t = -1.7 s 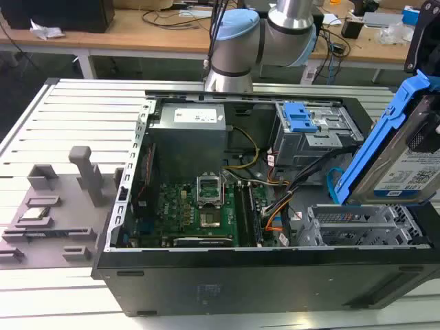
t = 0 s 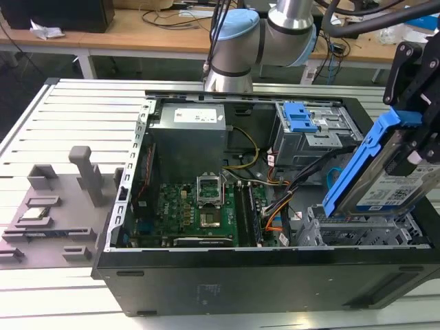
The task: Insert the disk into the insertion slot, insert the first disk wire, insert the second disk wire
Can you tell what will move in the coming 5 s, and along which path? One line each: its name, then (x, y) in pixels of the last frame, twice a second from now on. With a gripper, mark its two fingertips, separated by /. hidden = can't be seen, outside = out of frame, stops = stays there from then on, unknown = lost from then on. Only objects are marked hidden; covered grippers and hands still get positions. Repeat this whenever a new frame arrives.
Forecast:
hard disk in blue caddy: (397, 167) (394, 170) (390, 174) (387, 177) (384, 179) (381, 180) (376, 185) (372, 190) (368, 195) (363, 201) (358, 208)
black two-finger gripper: (397, 173)/(393, 160) (394, 176)/(390, 164) (391, 179)/(387, 167) (388, 182)/(384, 170) (384, 183)/(381, 171) (381, 184)/(377, 172) (377, 188)/(373, 176) (373, 194)/(369, 181) (369, 198)/(366, 185) (364, 203)/(361, 191) (362, 207)/(358, 193)

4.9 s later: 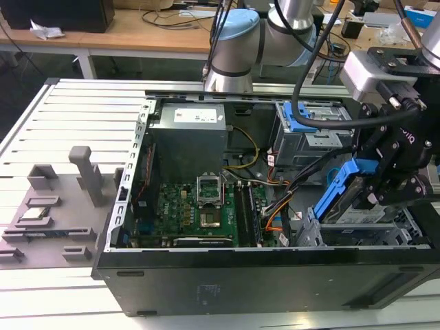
hard disk in blue caddy: (360, 204) (349, 223) (342, 234) stops
black two-finger gripper: (362, 207)/(358, 195) (362, 208)/(355, 188) (362, 205)/(354, 188) (360, 201)/(356, 193) (362, 198)/(360, 194) (377, 196)/(374, 191) (381, 189)/(377, 185) (373, 177)/(369, 172) (370, 177)/(366, 169) (369, 181)/(363, 169) (366, 185)/(361, 174)

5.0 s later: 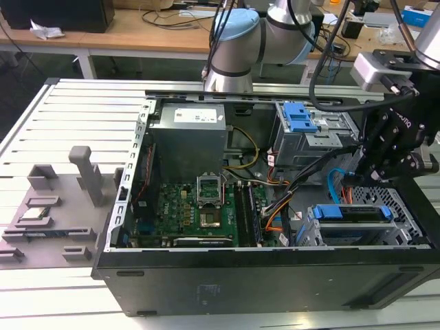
red and orange power cable: (352, 188) (352, 188) (352, 189) (353, 190) (354, 192) (356, 193) (356, 194) stops
black two-finger gripper: (366, 185)/(361, 174) (364, 185)/(361, 177) (364, 187)/(362, 181) (366, 191)/(364, 185) (368, 195)/(366, 190) (370, 199)/(367, 194) (372, 202)/(369, 197) (373, 205)/(370, 200) (373, 207)/(370, 202) stops

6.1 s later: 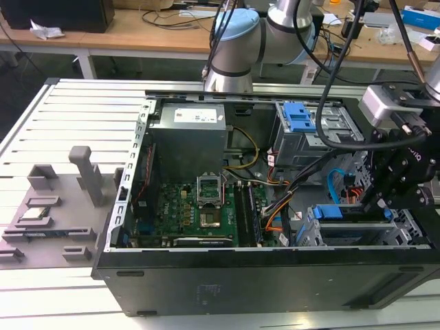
black two-finger gripper: (371, 212)/(368, 208) (371, 212)/(368, 205) (375, 205)/(371, 199) (378, 198)/(374, 192) (380, 194)/(376, 188) (383, 193)/(378, 186) (385, 192)/(379, 184) (387, 192)/(381, 182) (385, 189)/(378, 177) (378, 185)/(370, 172) (358, 185)/(351, 172)

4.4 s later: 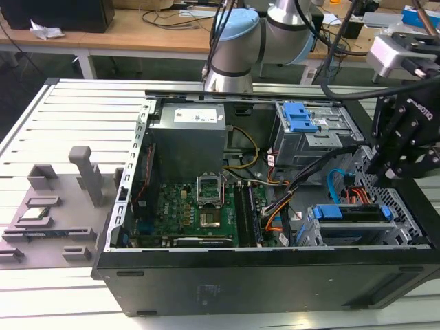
blue SATA data cable: (335, 181) (335, 181) (336, 182) (336, 183) (336, 184) (337, 185) (337, 186) (338, 187) (340, 188) stops
black two-finger gripper: (382, 185)/(374, 172) (362, 185)/(355, 172) (350, 186)/(344, 174) (349, 188)/(344, 177) (349, 189)/(345, 180) (349, 191)/(345, 184) (349, 192)/(346, 187) (351, 196)/(348, 191) (352, 200)/(350, 195) (354, 203)/(352, 199) (355, 205)/(352, 200)

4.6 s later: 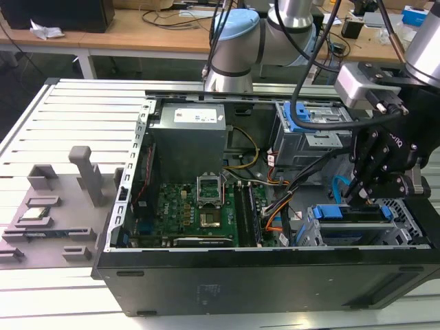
black two-finger gripper: (355, 204)/(352, 199) (355, 205)/(352, 201) (354, 207)/(352, 202) (354, 208)/(351, 203) (354, 209)/(351, 204) (354, 210)/(351, 204) (354, 211)/(351, 205) (356, 210)/(352, 202) (364, 199)/(359, 190) (370, 187)/(364, 177) (373, 177)/(368, 167)

